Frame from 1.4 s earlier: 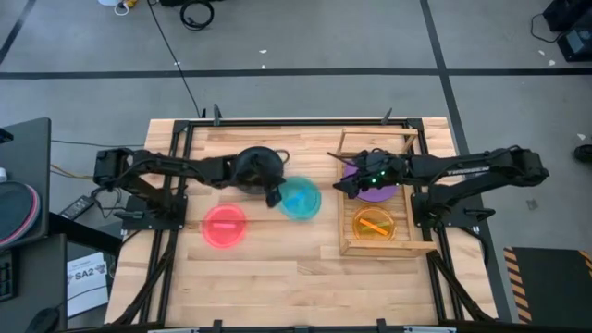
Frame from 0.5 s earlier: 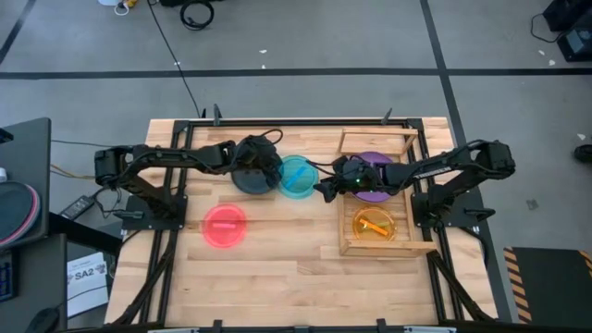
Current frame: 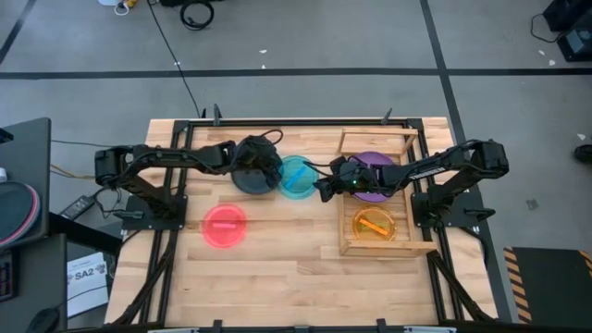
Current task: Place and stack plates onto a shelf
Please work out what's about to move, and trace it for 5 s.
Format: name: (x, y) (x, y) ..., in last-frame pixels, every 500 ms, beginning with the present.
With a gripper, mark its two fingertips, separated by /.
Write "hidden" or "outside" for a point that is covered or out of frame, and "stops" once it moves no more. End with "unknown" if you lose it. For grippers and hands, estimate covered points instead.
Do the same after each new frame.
translucent teal plate: (297, 177) (297, 176) (297, 176) (299, 169) (308, 158) (327, 168) (354, 199) (372, 221) (376, 231) stops
robot's right gripper: (314, 183)/(318, 181) (316, 182)/(316, 182) (316, 180)/(316, 180) (320, 170)/(320, 170) (325, 154)/(325, 154) (348, 164)/(348, 164) (378, 197)/(378, 197) (392, 214)/(392, 213) stops

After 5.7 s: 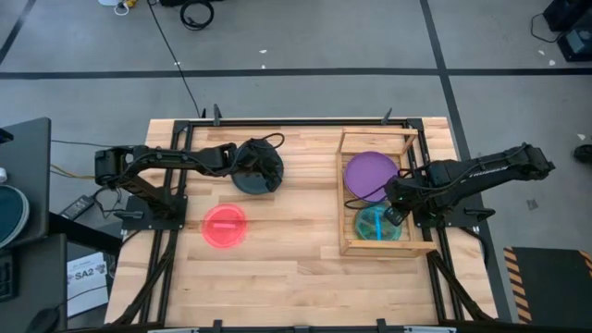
dark grey plate: (257, 170) (257, 170) (257, 170) (257, 170) (257, 170) (257, 169) (257, 168) (259, 167) (265, 162) (274, 161) (283, 164)
robot's left gripper: (280, 164)/(283, 169) (280, 164)/(283, 169) (277, 173)/(279, 179) (263, 190)/(264, 197) (263, 190)/(264, 197) (265, 187)/(265, 193) (263, 187)/(264, 193) (266, 188)/(266, 188) (274, 184)/(274, 185) (281, 186)/(281, 187) (288, 192)/(288, 193)
robot's right gripper: (395, 214)/(396, 212) (390, 213)/(397, 207) (386, 208)/(394, 201) (376, 208)/(383, 202) (374, 208)/(381, 202) (374, 208)/(381, 202) (372, 208)/(379, 202) (364, 207)/(370, 201) (356, 192)/(362, 187) (350, 175)/(357, 171) (325, 175)/(330, 171)

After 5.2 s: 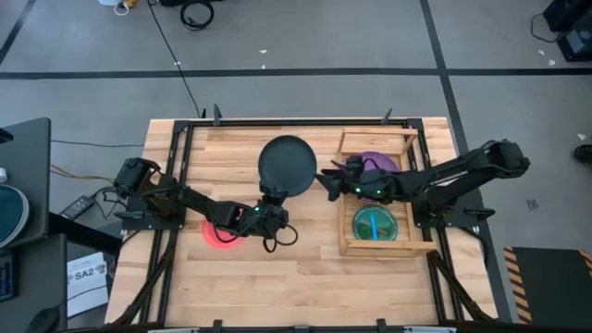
dark grey plate: (287, 166) (288, 166) (290, 163) (295, 156) (299, 150) (316, 150) (345, 164) (365, 171) (375, 170) stops
robot's right gripper: (317, 174)/(323, 170) (309, 173)/(316, 170) (310, 172)/(313, 170) (312, 170)/(313, 169) (318, 155)/(318, 155) (339, 144)/(340, 143) (367, 161)/(368, 161) (392, 174)/(393, 174) (402, 172)/(403, 172) stops

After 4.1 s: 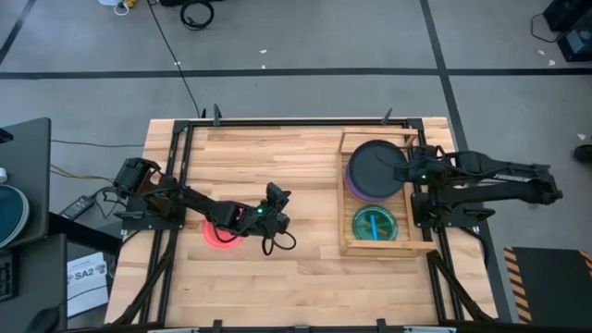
robot's left gripper: (291, 192)/(289, 199) (291, 192)/(289, 199) (291, 192)/(289, 199) (291, 192)/(289, 199) (291, 192)/(289, 199) (291, 192)/(289, 199) (289, 191)/(288, 198) (294, 202)/(294, 210) (288, 210)/(284, 220) (231, 183)/(231, 195) (219, 183)/(222, 193)

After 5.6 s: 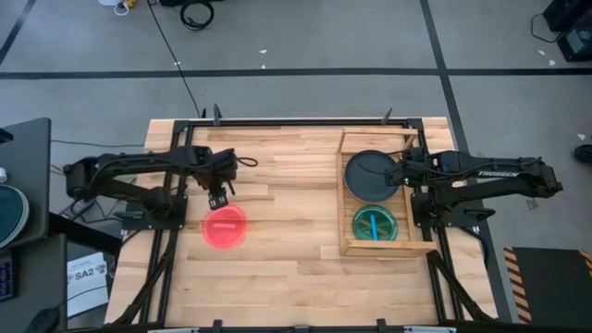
translucent pink plate: (224, 226) (224, 226) (224, 226) (224, 226) (224, 226) (224, 226) (224, 227) (236, 226) (278, 202) (293, 189) (300, 180)
robot's left gripper: (221, 186)/(223, 194) (221, 193)/(222, 201) (220, 199)/(221, 207) (220, 200)/(221, 208) (218, 204)/(220, 211) (218, 205)/(219, 209) (219, 208)/(219, 208) (224, 208)/(224, 208) (265, 190)/(265, 190) (285, 166)/(285, 166) (286, 162)/(286, 162)
robot's right gripper: (394, 175)/(405, 174) (394, 175)/(405, 174) (394, 175)/(405, 174) (394, 175)/(405, 174) (394, 175)/(405, 174) (394, 175)/(405, 174) (394, 175)/(405, 174) (381, 180)/(391, 179) (346, 168)/(353, 166) (325, 168)/(332, 162) (321, 170)/(327, 165)

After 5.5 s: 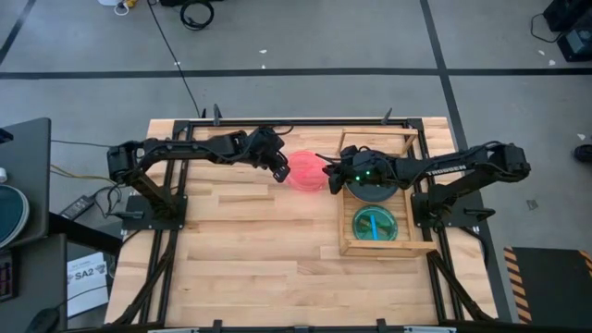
translucent pink plate: (306, 171) (306, 172) (306, 172) (314, 159) (335, 173) (357, 194) (379, 216) (380, 226) (379, 227) stops
robot's right gripper: (323, 169)/(326, 166) (325, 168)/(325, 168) (325, 168)/(325, 168) (334, 154)/(334, 154) (349, 160)/(349, 160) (389, 199)/(389, 199) (395, 202)/(395, 202) (393, 209)/(393, 209) (390, 211)/(391, 211) (389, 212)/(391, 210) (387, 211)/(392, 206)

